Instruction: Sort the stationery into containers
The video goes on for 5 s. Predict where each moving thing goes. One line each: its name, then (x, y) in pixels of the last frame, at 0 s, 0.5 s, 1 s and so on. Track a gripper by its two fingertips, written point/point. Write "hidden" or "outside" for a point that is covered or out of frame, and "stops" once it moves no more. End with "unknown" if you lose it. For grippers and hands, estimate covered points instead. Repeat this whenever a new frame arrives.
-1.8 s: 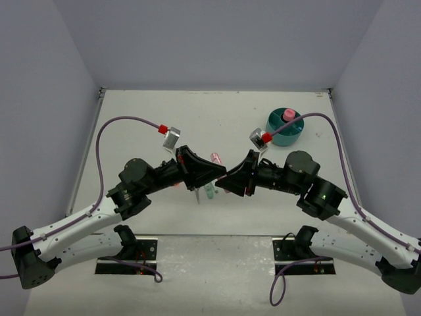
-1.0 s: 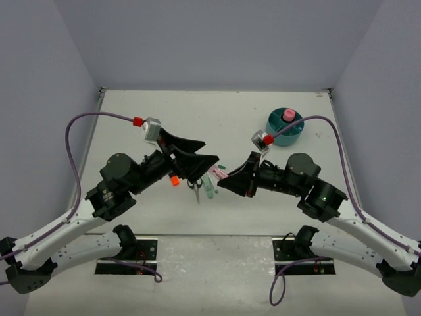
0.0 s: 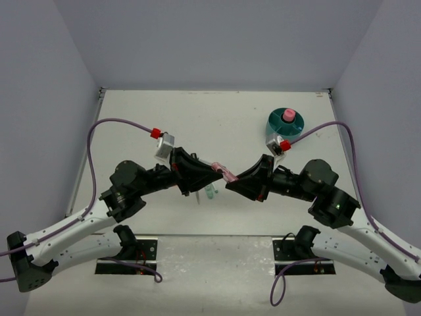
pink translucent correction tape: (226, 174) (229, 175) (231, 177) (230, 174) (232, 176) (231, 178) (229, 180) (224, 180) (220, 178) (217, 178) (224, 175)
robot's left gripper: (222, 172)/(222, 174) (223, 173)/(224, 175) (229, 177)/(229, 179) (228, 175)/(228, 177) (224, 161)/(229, 181) (220, 156)/(222, 176) (223, 160)/(223, 171) (227, 170)/(227, 170) (222, 166)/(222, 166) (228, 160)/(228, 160) (219, 157)/(222, 172)
robot's right gripper: (226, 184)/(227, 181) (229, 186)/(230, 183) (226, 185)/(227, 182) (224, 181)/(225, 178) (226, 181)/(226, 177) (226, 182)/(227, 178) (223, 187)/(223, 183) (220, 186)/(221, 183) (214, 182)/(214, 179) (210, 182)/(210, 179) (217, 180)/(217, 177)

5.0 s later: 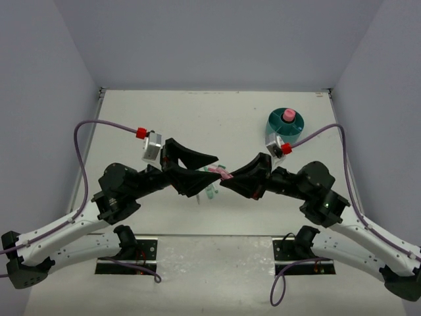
pink translucent correction tape: (224, 174) (234, 178) (232, 178) (228, 182) (228, 183) (227, 185) (228, 186) (228, 185) (228, 185) (225, 192) (223, 193)
robot's left gripper: (218, 158)/(221, 173) (235, 173)/(234, 184) (233, 177)/(233, 181) (228, 171)/(228, 180) (231, 175)/(231, 177) (241, 169)/(241, 171) (241, 170)/(241, 171) (241, 177)/(241, 178) (237, 173)/(237, 175) (238, 185)/(238, 186) (236, 189)/(236, 190)
robot's right gripper: (220, 181)/(221, 178) (227, 182)/(228, 179) (224, 185)/(224, 181) (224, 189)/(224, 186) (223, 189)/(223, 186) (213, 191)/(213, 188) (216, 190)/(216, 187) (220, 191)/(221, 189) (216, 189)/(216, 186) (218, 195)/(220, 187) (223, 196)/(228, 176)

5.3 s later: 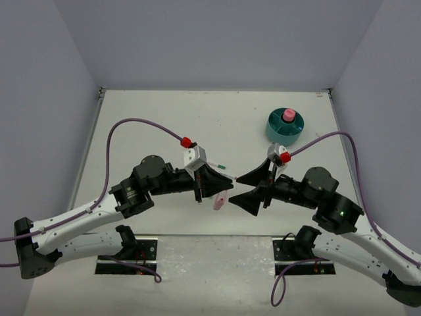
pink translucent correction tape: (222, 194) (221, 190) (221, 186) (221, 185) (222, 183) (222, 178) (219, 177) (231, 162) hidden hidden hidden
robot's left gripper: (233, 183)/(233, 184) (224, 169)/(224, 170) (225, 166)/(225, 168) (226, 166)/(226, 167) (230, 170)/(230, 171) (226, 164)/(226, 165) (234, 164)/(235, 165) (212, 148)/(229, 162) (166, 153)/(191, 156) (161, 167)/(186, 173) (158, 170)/(182, 176)
robot's right gripper: (229, 198)/(236, 179) (222, 210)/(224, 196) (220, 206)/(220, 197) (220, 203)/(220, 200) (222, 196)/(222, 194) (221, 186)/(222, 184) (210, 185)/(211, 183) (221, 170)/(222, 168) (291, 135)/(293, 136) (311, 120)/(314, 121) (304, 118)/(307, 119)

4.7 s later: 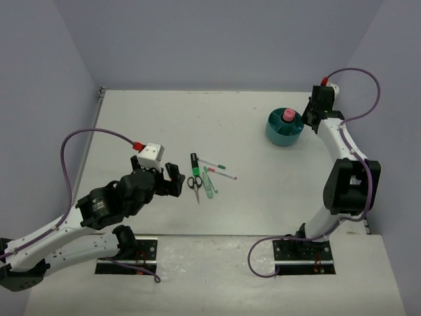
robot's left gripper: (159, 170)/(184, 176) (158, 170)/(182, 176) (159, 171)/(183, 177) (159, 171)/(183, 177) (156, 177)/(181, 176) (159, 174)/(183, 168) (191, 188)/(207, 183) (197, 192)/(210, 188) (199, 194)/(209, 191) (205, 191)/(209, 190) (206, 188)/(210, 188)
robot's right gripper: (308, 120)/(310, 121) (303, 119)/(305, 120) (296, 121)/(305, 123) (297, 121)/(306, 124) (272, 109)/(289, 112) (227, 170)/(243, 168) (253, 165)/(272, 168) (255, 169)/(274, 170) (255, 170)/(273, 172) (256, 173)/(273, 174) (244, 174)/(259, 173)

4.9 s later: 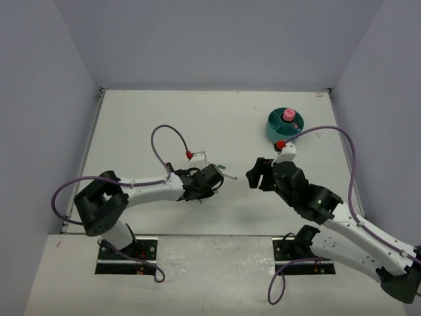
green translucent correction tape: hidden hidden (220, 167) (221, 167) (220, 165) (218, 165) (222, 165) (225, 165) (217, 182) (214, 195) (212, 192)
robot's left gripper: (204, 191)/(208, 191) (211, 178)/(215, 179) (217, 177)/(220, 180) (217, 176)/(220, 179) (217, 175)/(220, 178) (214, 176)/(217, 178) (211, 175)/(214, 178) (201, 168)/(216, 181) (205, 179)/(211, 194) (221, 195)/(222, 204) (220, 196)/(220, 199)
robot's right gripper: (247, 173)/(263, 172) (224, 172)/(235, 171) (212, 167)/(219, 166) (219, 163)/(221, 163) (220, 159)/(223, 159) (217, 160)/(219, 160) (216, 161)/(218, 160) (221, 159)/(223, 158) (215, 175)/(216, 173) (212, 194)/(211, 192) (212, 198)/(211, 185)

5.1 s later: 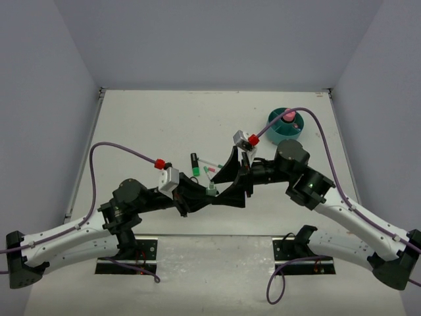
green translucent correction tape: (211, 192) (206, 180) (204, 175) (205, 177) (207, 179) (207, 181) (206, 181) (204, 179) (205, 176) (206, 172) (207, 171)
robot's left gripper: (219, 194)/(219, 197) (210, 181)/(211, 184) (212, 174)/(213, 177) (206, 162)/(214, 177) (196, 159)/(205, 175) (200, 164)/(204, 172) (206, 169)/(207, 170) (204, 168)/(205, 169) (207, 167)/(207, 168) (211, 170)/(212, 171) (207, 159)/(215, 174)
robot's right gripper: (212, 200)/(210, 182) (211, 198)/(211, 186) (204, 188)/(204, 187) (205, 190)/(205, 189) (207, 193)/(207, 192) (208, 195)/(208, 194) (209, 197)/(209, 196) (212, 202)/(215, 182) (210, 200)/(208, 190) (205, 189)/(205, 181) (206, 185)/(206, 183)

